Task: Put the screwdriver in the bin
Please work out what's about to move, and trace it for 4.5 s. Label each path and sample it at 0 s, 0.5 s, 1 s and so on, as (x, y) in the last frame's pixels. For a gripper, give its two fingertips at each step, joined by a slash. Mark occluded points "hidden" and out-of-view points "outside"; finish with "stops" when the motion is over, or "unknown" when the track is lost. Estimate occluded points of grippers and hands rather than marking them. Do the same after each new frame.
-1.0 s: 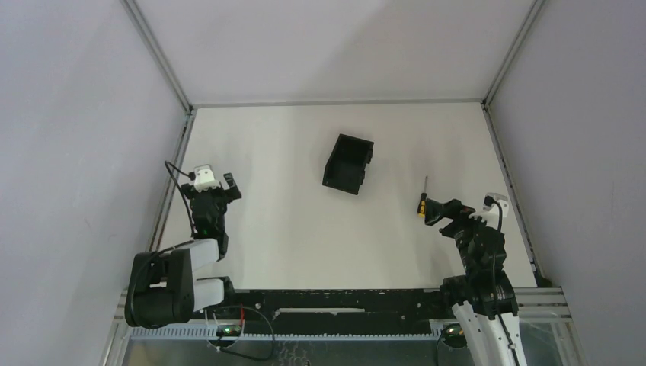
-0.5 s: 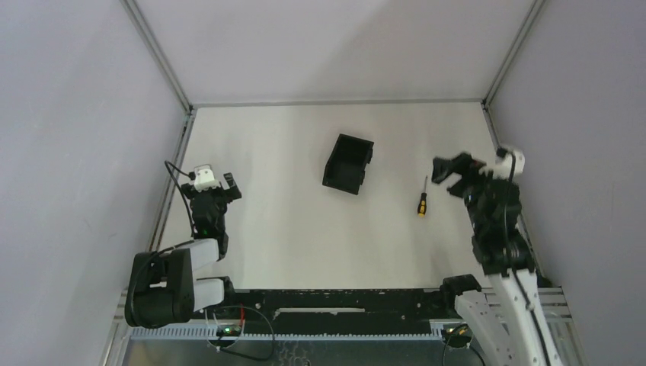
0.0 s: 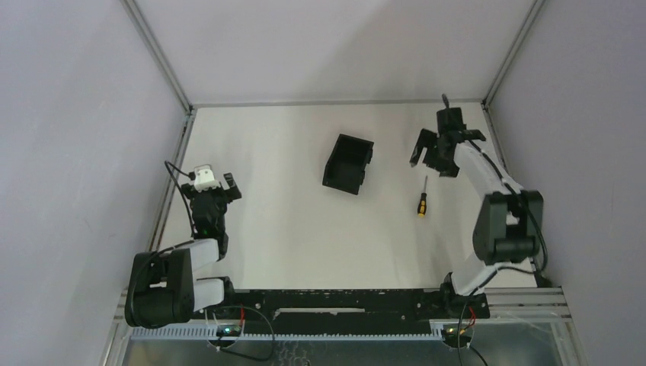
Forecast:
screwdriver with black and yellow handle: (423, 198) (423, 198) (430, 163) (411, 153) (360, 151) (348, 164) (350, 170) stops
right gripper: (412, 165)/(431, 170) (420, 198)/(427, 199) (426, 163)/(433, 165) (407, 153)/(414, 155) (356, 150)/(363, 151) (344, 163)/(351, 163) (342, 154)/(360, 155) (359, 167)/(380, 169) (385, 200)/(404, 203) (398, 216)/(416, 220)

